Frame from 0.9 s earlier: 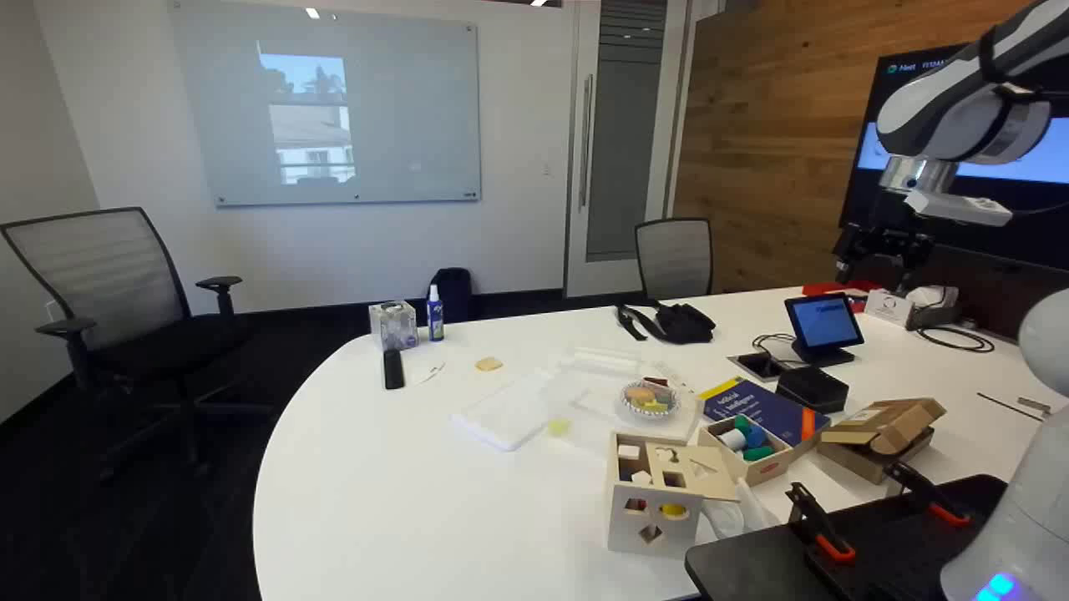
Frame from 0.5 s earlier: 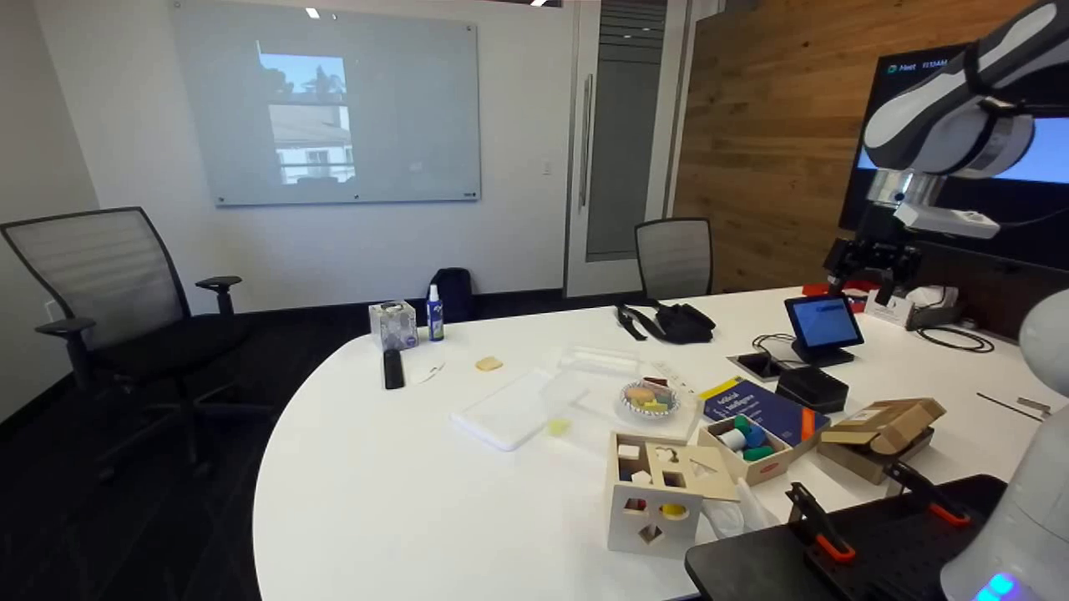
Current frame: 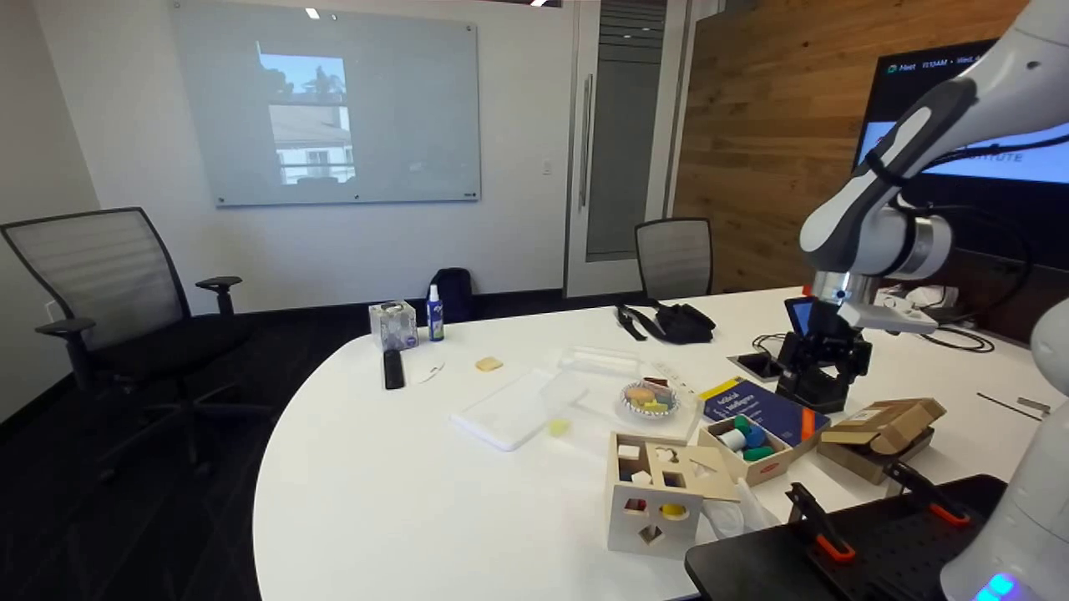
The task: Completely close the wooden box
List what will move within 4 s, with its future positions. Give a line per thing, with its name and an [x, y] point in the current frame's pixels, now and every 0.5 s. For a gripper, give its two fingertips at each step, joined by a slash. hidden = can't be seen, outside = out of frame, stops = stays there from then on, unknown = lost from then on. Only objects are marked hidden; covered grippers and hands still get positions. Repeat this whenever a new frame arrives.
wooden shape-sorter lid: [690, 471] [690, 471] [690, 471] [689, 471] [674, 468] [661, 466] stops
gripper: [835, 394]/[792, 391] [804, 445]/[761, 441] [799, 471]/[755, 469] [782, 484]/[739, 483] [762, 482]/[721, 480] [748, 491]/[709, 487] [741, 490]/[702, 483] [759, 474]/[720, 472] [719, 387]/[686, 381]

